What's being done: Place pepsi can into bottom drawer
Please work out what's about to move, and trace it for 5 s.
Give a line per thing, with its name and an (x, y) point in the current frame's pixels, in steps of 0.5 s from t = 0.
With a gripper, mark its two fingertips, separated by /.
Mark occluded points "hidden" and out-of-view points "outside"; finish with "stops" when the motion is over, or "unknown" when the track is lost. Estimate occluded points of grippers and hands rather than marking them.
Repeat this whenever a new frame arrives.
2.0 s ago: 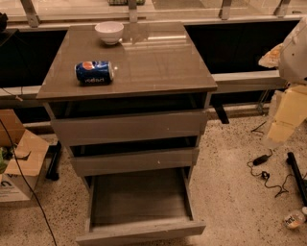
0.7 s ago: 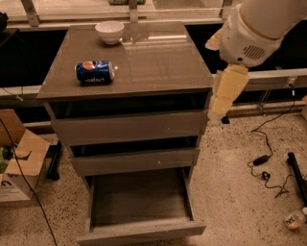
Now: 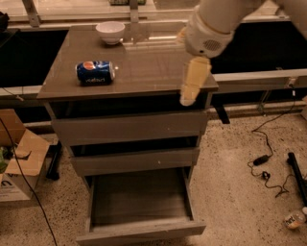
blue pepsi can: (94, 73) (94, 73) (94, 73) (94, 73) (94, 73) (94, 73) (94, 73) (94, 73) (94, 73) (95, 71) (101, 68)
robot gripper with yellow fingers: (186, 103)/(177, 41) (182, 102)/(171, 41) (168, 98)/(156, 41) (154, 94)/(140, 41) (138, 91)/(125, 43) (125, 89)/(114, 45) (115, 89)/(104, 46) (106, 90)/(95, 50) (100, 91)/(92, 58) (103, 82)/(99, 61) (109, 77)/(106, 59)

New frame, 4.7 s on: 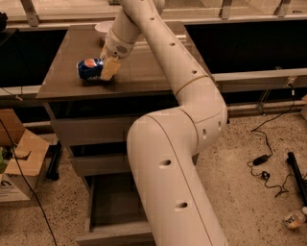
blue pepsi can: (96, 69) (103, 67) (115, 62) (129, 65) (143, 86) (145, 128) (143, 161) (141, 164) (141, 172) (141, 177) (138, 178)
robot gripper with yellow fingers: (105, 79)/(101, 61) (111, 76)/(108, 58) (123, 73)/(120, 53) (137, 79)/(135, 57) (150, 102)/(152, 78) (152, 143)/(154, 121) (151, 176)/(152, 154) (147, 177)/(149, 157) (146, 184)/(148, 165) (145, 188)/(148, 171) (141, 189)/(144, 172)

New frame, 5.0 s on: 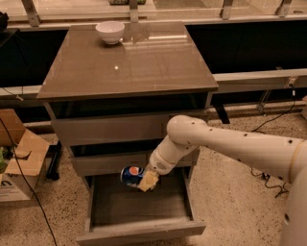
blue pepsi can: (138, 178) (137, 182) (135, 184) (134, 187) (132, 194) (131, 200) (132, 202) (133, 204) (134, 207) (134, 211) (134, 215)
robot gripper with yellow fingers: (141, 189)/(144, 172) (139, 192)/(142, 176) (137, 194)/(141, 178) (135, 197)/(139, 181) (133, 204)/(137, 188) (131, 209)/(136, 194) (131, 211)/(136, 197) (132, 213)/(137, 199) (132, 214)/(138, 201) (131, 218)/(137, 204) (130, 221)/(136, 208)

